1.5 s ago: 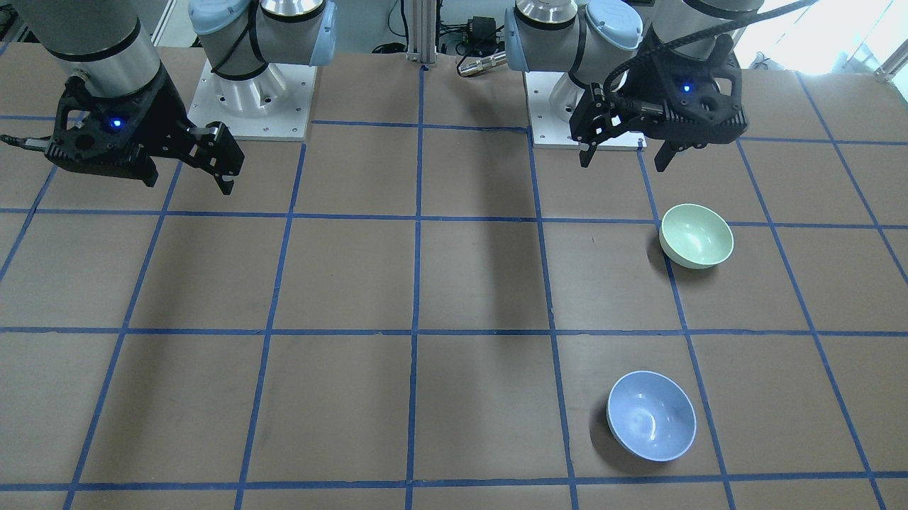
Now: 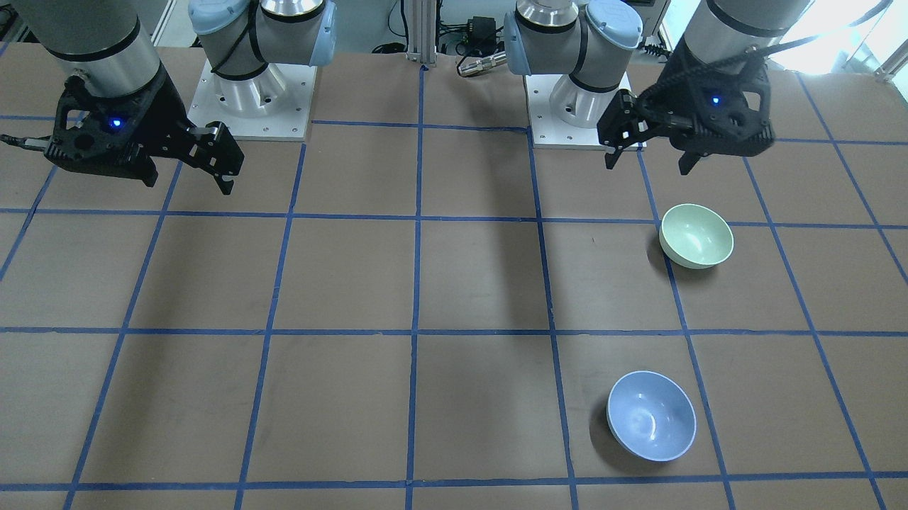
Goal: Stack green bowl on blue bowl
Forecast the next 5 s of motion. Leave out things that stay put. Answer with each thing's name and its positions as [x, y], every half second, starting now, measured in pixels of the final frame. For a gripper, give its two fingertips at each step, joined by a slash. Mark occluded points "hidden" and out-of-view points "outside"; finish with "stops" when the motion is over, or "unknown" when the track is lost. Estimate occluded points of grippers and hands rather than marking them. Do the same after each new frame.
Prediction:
robot's left gripper: [678, 172]/[611, 166] [759, 189]/[701, 180] [778, 205]/[731, 200] [759, 219]/[717, 216] [743, 226]/[705, 222] [738, 236]/[700, 230] [736, 241]/[698, 234] [730, 243]/[696, 236] [721, 244]/[697, 240] [710, 244]/[706, 243] [712, 244]/[707, 244]

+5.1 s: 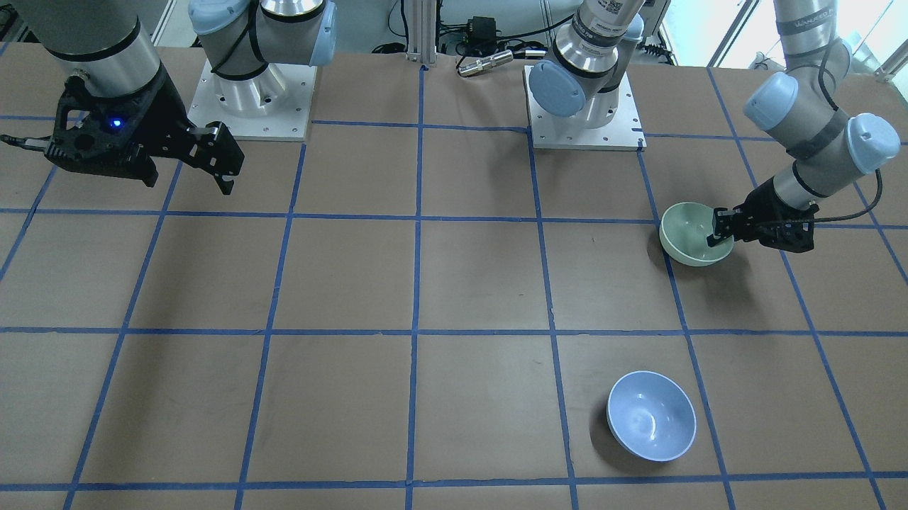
green bowl: [697, 234] [711, 243] [726, 252] [733, 269] [721, 308] [708, 355] [695, 393] [684, 412] [676, 415] [669, 414] [663, 413]
robot's left gripper: [712, 245]/[708, 244] [719, 246]/[715, 245] [743, 252]/[740, 252] [754, 279]/[751, 278] [733, 317]/[730, 317] [720, 361]/[717, 361] [711, 397]/[708, 397] [700, 414]/[697, 414] [693, 415]/[690, 415] [691, 413]/[687, 413] [708, 409]/[680, 411]

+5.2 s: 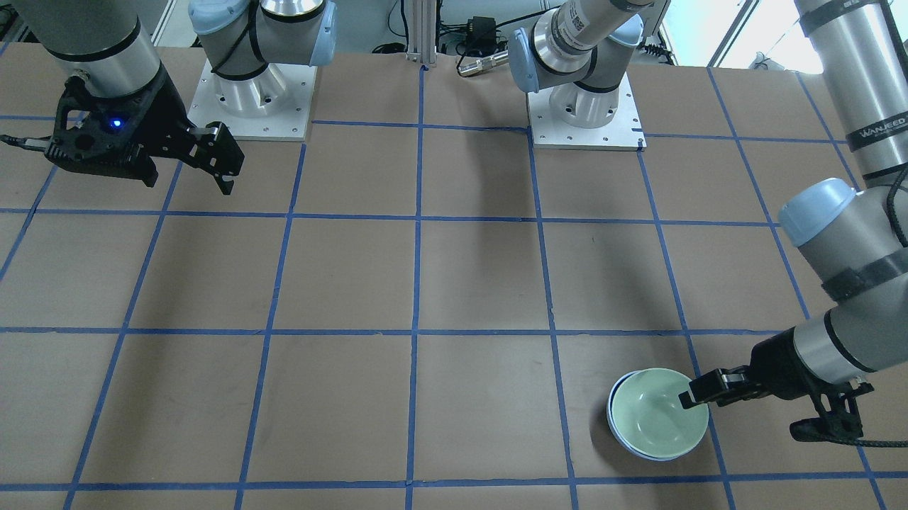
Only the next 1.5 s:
robot's left gripper: [712, 401]/[682, 403] [721, 354]/[673, 354] [686, 269]/[622, 268] [663, 190]/[592, 187]

